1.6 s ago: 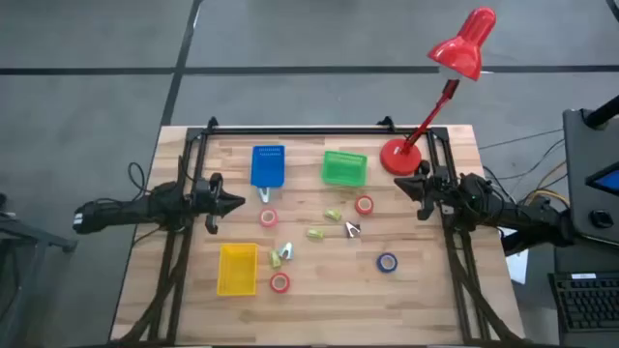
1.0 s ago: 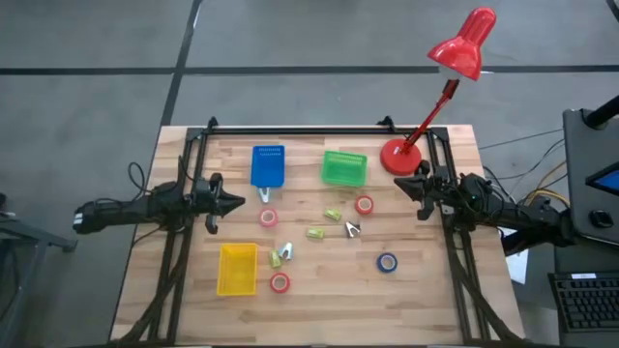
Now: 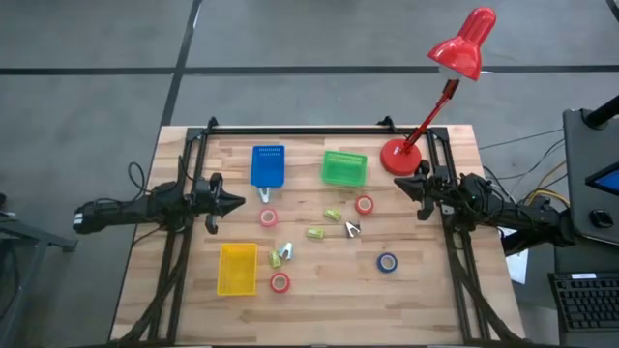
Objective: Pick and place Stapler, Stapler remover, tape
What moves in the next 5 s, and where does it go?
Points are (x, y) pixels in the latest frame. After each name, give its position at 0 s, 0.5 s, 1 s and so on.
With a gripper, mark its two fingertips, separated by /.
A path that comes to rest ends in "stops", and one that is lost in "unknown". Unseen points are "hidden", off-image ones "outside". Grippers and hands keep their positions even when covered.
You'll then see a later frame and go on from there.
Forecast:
red tape roll: (364, 205) (364, 205) (364, 205) (364, 205) (364, 205) (363, 204) (356, 196) (344, 170) (352, 166) stops
robot's right gripper: (394, 181)/(394, 181) (402, 170)/(402, 170) (390, 166)/(390, 166) (371, 198)/(374, 199) (365, 202)/(374, 199) (366, 205)/(373, 202) (356, 199)/(357, 198) (352, 166)/(353, 165) (357, 163)/(359, 163) (353, 164)/(358, 161) (354, 182)/(360, 176)

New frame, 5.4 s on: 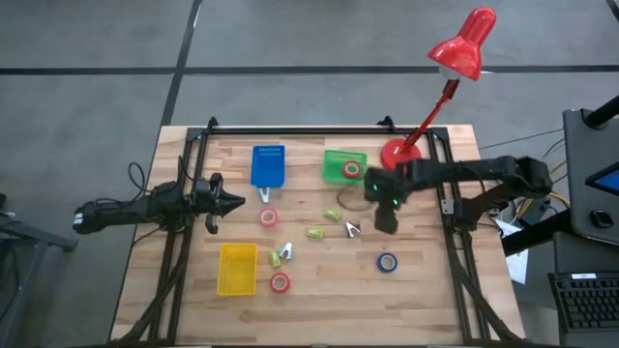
blue tape roll: (387, 262) (387, 262) (387, 262) (386, 261) (381, 252) (362, 216) (345, 159) (348, 163) hidden hidden (352, 163)
robot's right gripper: (376, 220)/(377, 211) (390, 255)/(389, 245) (386, 260)/(386, 249) (388, 262)/(388, 255) (386, 252)/(386, 250) (364, 212)/(365, 210) (350, 159)/(352, 157) (356, 166)/(358, 164) (355, 160)/(357, 158) (353, 161)/(360, 155) (342, 165)/(349, 158)

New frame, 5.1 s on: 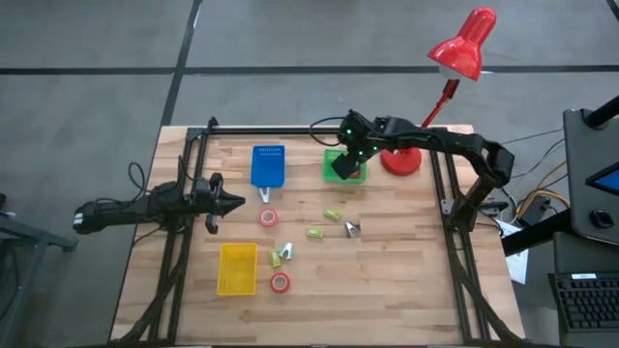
pink tape roll: (268, 217) (268, 217) (268, 217) (268, 217) (268, 217) (268, 217) (268, 217) (270, 217) (280, 218) (312, 170) (333, 164)
robot's left gripper: (245, 200)/(245, 202) (240, 191)/(240, 192) (227, 169)/(226, 170) (228, 165)/(228, 165) (246, 190)/(246, 190) (253, 198)/(260, 200) (264, 203)/(272, 212) (262, 210)/(269, 219) (280, 211)/(281, 212) (310, 162)/(312, 164) (330, 155)/(332, 157)
robot's right gripper: (339, 165)/(346, 159) (333, 163)/(339, 157) (334, 174)/(339, 168) (354, 216)/(357, 210) (354, 217)/(357, 211) (344, 210)/(346, 205) (336, 200)/(339, 196) (334, 198)/(336, 195) (334, 191)/(335, 189) (340, 156)/(342, 154) (344, 155)/(345, 153)

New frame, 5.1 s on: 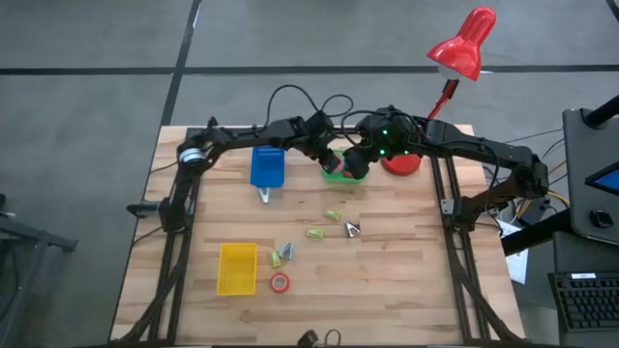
red tape roll: (280, 282) (280, 282) (280, 282) (280, 282) (280, 282) (280, 283) (281, 282) (300, 250) (324, 184) (329, 155) (335, 161)
robot's left gripper: (331, 155)/(333, 157) (329, 157)/(333, 161) (320, 161)/(325, 169) (304, 189)/(305, 198) (285, 242)/(283, 253) (283, 267)/(283, 278) (285, 271)/(284, 282) (297, 254)/(297, 256) (323, 161)/(324, 163) (325, 145)/(327, 146) (329, 155)/(331, 157)

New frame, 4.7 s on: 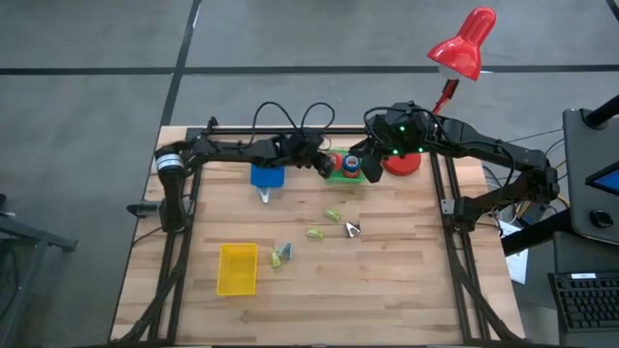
small green stapler: (333, 215) (333, 215) (333, 215) (333, 215) (333, 215) (333, 215) (333, 215) (333, 215) (329, 211) (303, 225) (272, 243)
robot's left gripper: (327, 154)/(329, 155) (330, 154)/(332, 156) (325, 151)/(333, 155) (337, 161)/(343, 168) (338, 192)/(339, 204) (337, 200)/(336, 213) (334, 204)/(332, 217) (333, 211)/(332, 219) (329, 208)/(330, 216) (311, 211)/(312, 219) (272, 240)/(274, 246)

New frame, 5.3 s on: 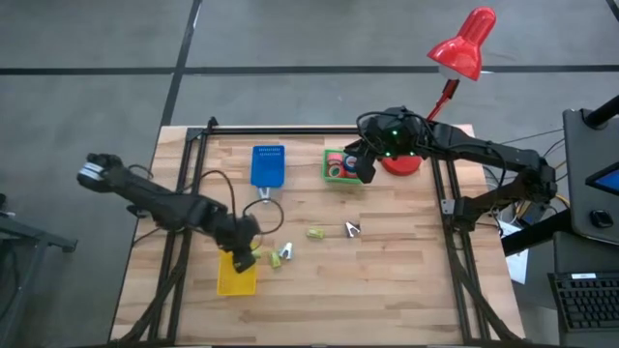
small green stapler: (253, 254) hidden hidden (242, 262) stops
small green stapler: (315, 233) (315, 233) (315, 233) (315, 233) (315, 233) (315, 233) (315, 233) (315, 233) (315, 232) (311, 227) (306, 221)
robot's left gripper: (250, 252)/(252, 258) (235, 255)/(238, 262) (240, 256)/(245, 265) (259, 239)/(265, 247) (304, 191)/(309, 199) (321, 201)/(325, 212) (321, 215)/(322, 229) (319, 223)/(319, 236) (317, 223)/(316, 235) (313, 221)/(314, 227) (289, 223)/(290, 229)

